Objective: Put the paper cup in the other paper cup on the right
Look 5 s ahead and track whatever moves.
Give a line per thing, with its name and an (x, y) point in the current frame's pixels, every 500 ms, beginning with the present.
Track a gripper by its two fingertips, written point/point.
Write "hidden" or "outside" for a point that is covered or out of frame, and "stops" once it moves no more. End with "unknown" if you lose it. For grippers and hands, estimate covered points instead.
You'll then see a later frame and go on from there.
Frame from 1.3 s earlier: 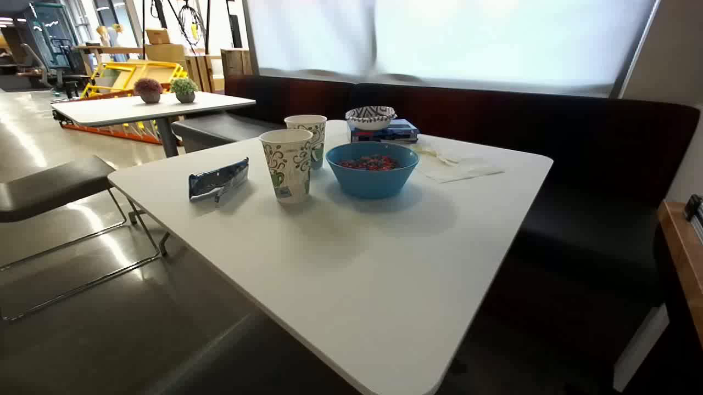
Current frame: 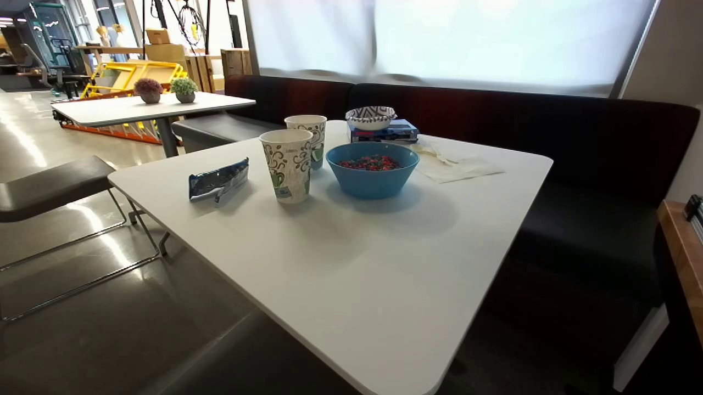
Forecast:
patterned paper cup: (289, 166) (289, 166) (289, 166) (289, 166) (289, 166) (289, 166) (289, 166) (289, 166) (289, 164) (285, 155) (260, 96)
gripper: outside (475, 12)/(486, 8) (428, 52)/(448, 36) (397, 59)/(404, 38) (357, 50)/(352, 39) (349, 55)/(343, 48) (326, 94)/(308, 99) (314, 111)/(284, 118) (311, 131)/(295, 135) (302, 137)/(301, 137) (276, 70)/(274, 70)

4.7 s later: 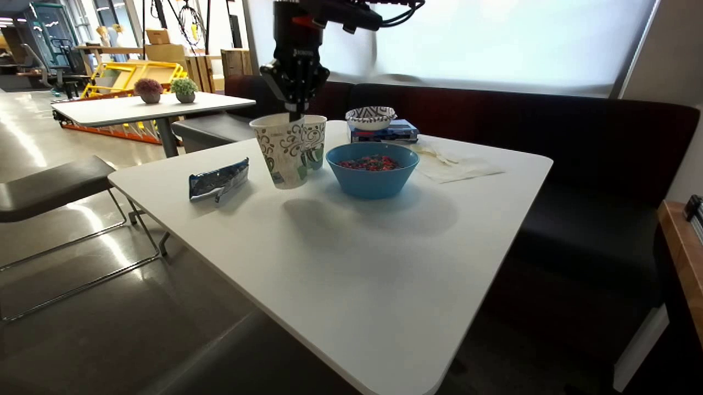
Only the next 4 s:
patterned paper cup: (282, 150) (248, 69) (265, 62) (284, 75) (294, 80) (304, 81) (305, 100) (306, 120) (306, 139)
gripper: (298, 126)/(297, 126) (268, 44)/(267, 44) (283, 36)/(282, 36) (302, 56)/(301, 56) (312, 59)/(311, 59) (321, 60)/(320, 60) (319, 64)/(315, 63) (322, 49)/(296, 46) outside

